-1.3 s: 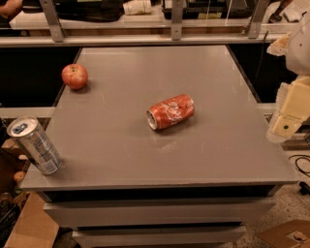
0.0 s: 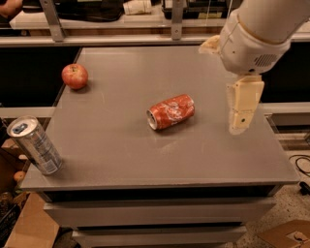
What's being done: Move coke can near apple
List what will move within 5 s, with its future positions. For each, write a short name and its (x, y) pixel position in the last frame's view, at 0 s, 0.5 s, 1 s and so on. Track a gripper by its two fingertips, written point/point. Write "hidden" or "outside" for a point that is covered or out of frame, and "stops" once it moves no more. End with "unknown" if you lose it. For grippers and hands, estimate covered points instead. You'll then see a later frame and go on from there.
red coke can: (170, 112) (170, 112) (170, 112) (170, 112) (170, 112) (172, 114) (169, 114) (167, 110) (160, 103) (142, 89) (125, 81)
robot gripper: (236, 132)/(200, 50) (226, 132)/(184, 59) (216, 133)/(169, 68) (205, 134)/(157, 76) (190, 136)/(154, 91) (180, 130)/(157, 102) (173, 127)/(155, 104) (172, 124)/(154, 100) (165, 116)/(145, 94) (147, 103)/(128, 82) (129, 93)/(111, 74)

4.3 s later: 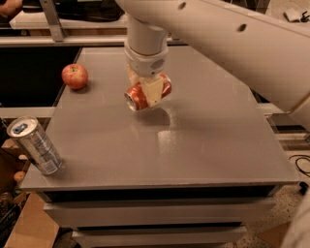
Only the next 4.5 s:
red coke can: (148, 92) (131, 84) (118, 79) (110, 77) (109, 74) (108, 71) (107, 71) (108, 74) stops
robot gripper: (153, 106)/(133, 84) (135, 97)/(117, 76) (122, 92)/(107, 72) (114, 88)/(101, 69) (112, 85)/(99, 67) (110, 83)/(98, 64) (112, 84)/(97, 61) (117, 86)/(92, 53) (117, 81)/(78, 41) (116, 71)/(66, 32)

